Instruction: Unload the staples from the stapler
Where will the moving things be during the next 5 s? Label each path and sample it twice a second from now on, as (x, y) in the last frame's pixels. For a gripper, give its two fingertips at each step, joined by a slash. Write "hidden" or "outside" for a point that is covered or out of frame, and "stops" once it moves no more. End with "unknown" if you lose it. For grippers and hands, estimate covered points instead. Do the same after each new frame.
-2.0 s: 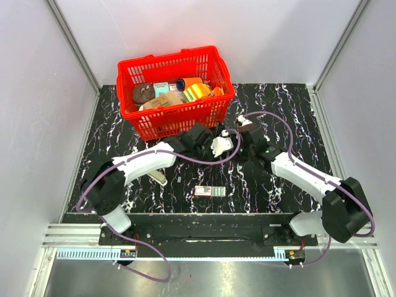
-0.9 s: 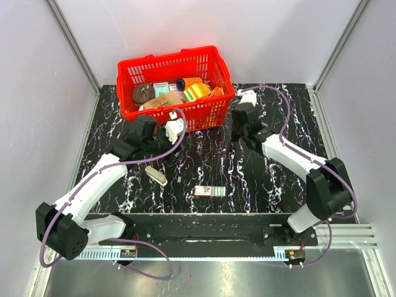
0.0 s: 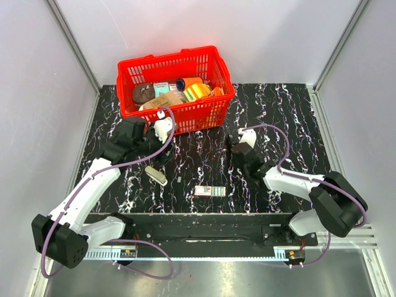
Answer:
robot's left gripper: (163, 144)/(174, 156) (161, 148)/(172, 160) (156, 150)/(168, 162) (154, 151)/(166, 163) (154, 151)/(166, 163) (154, 151)/(166, 163) (154, 151)/(166, 163) (155, 155)/(166, 168) stops
robot's right gripper: (233, 154)/(239, 154) (225, 156)/(240, 156) (211, 167)/(226, 166) (199, 184)/(212, 180) (202, 187)/(210, 184) (203, 189)/(210, 187) (204, 188)/(205, 188) (197, 175)/(198, 175) (193, 170)/(194, 171) (192, 167)/(193, 168) (196, 166)/(203, 167)

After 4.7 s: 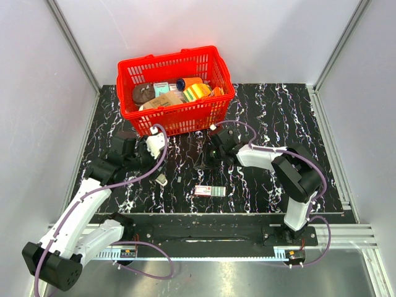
robot's left gripper: (155, 155)/(165, 169) (153, 156)/(164, 169) (145, 152)/(158, 164) (144, 153)/(157, 164) (143, 153)/(157, 165) (142, 153)/(156, 164) (136, 153)/(150, 162) stops
robot's right gripper: (195, 166)/(198, 167) (192, 169)/(200, 168) (179, 179)/(187, 177) (177, 180)/(186, 178) (176, 178)/(183, 177) (180, 177)/(183, 176) (185, 178)/(187, 177) (196, 174)/(198, 174) (216, 186)/(218, 186) (214, 187)/(216, 187) (214, 189)/(216, 189)

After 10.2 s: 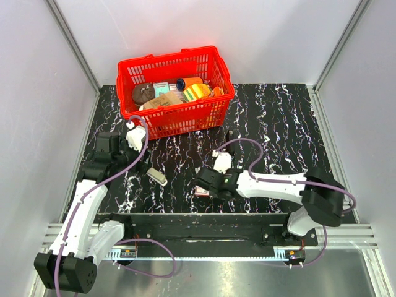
robot's right gripper: (217, 189)/(217, 189) (221, 194)/(221, 194) (218, 194)/(218, 194) (217, 194)/(217, 194) (218, 196)/(218, 196) (212, 198)/(212, 198) (212, 197)/(212, 197) (214, 194)/(214, 194) (217, 195)/(217, 195) (211, 190)/(216, 189) (212, 192)/(217, 191)

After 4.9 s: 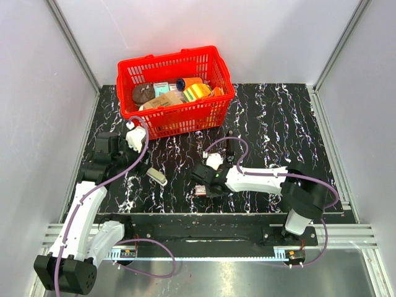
robot's left gripper: (136, 156)/(151, 165) (136, 156)/(151, 165) (136, 156)/(151, 165) (137, 157)/(151, 166) (139, 158)/(153, 167) (143, 156)/(156, 163) (144, 156)/(157, 163) (149, 155)/(162, 163) (180, 160)/(192, 168) (188, 155)/(196, 168) (191, 157)/(193, 172)
robot's right gripper: (212, 192)/(217, 191) (213, 190)/(215, 190) (215, 190)/(215, 190) (214, 190)/(216, 190) (216, 178)/(219, 178) (205, 170)/(209, 169) (196, 164)/(203, 163) (199, 166)/(205, 165) (221, 171)/(227, 171) stops

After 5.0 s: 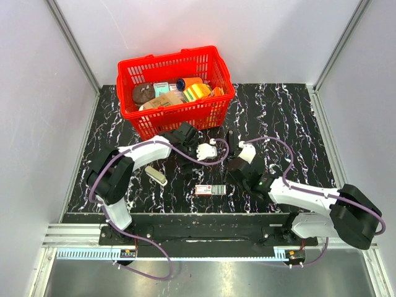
robot's left gripper: (191, 156)/(192, 172) (197, 155)/(195, 171) (201, 157)/(199, 173) (204, 156)/(202, 172) (205, 159)/(203, 172) (204, 161)/(203, 171) (205, 155)/(205, 169) (203, 159)/(201, 174) (202, 161)/(201, 170) (202, 163)/(201, 167) (207, 145)/(207, 146)
robot's right gripper: (224, 172)/(230, 172) (224, 172)/(229, 172) (230, 171)/(235, 172) (231, 172)/(236, 173) (231, 172)/(236, 173) (232, 172)/(236, 173) (232, 172)/(235, 173) (232, 172)/(236, 173) (232, 172)/(235, 173) (232, 172)/(236, 173) (229, 160)/(233, 161)

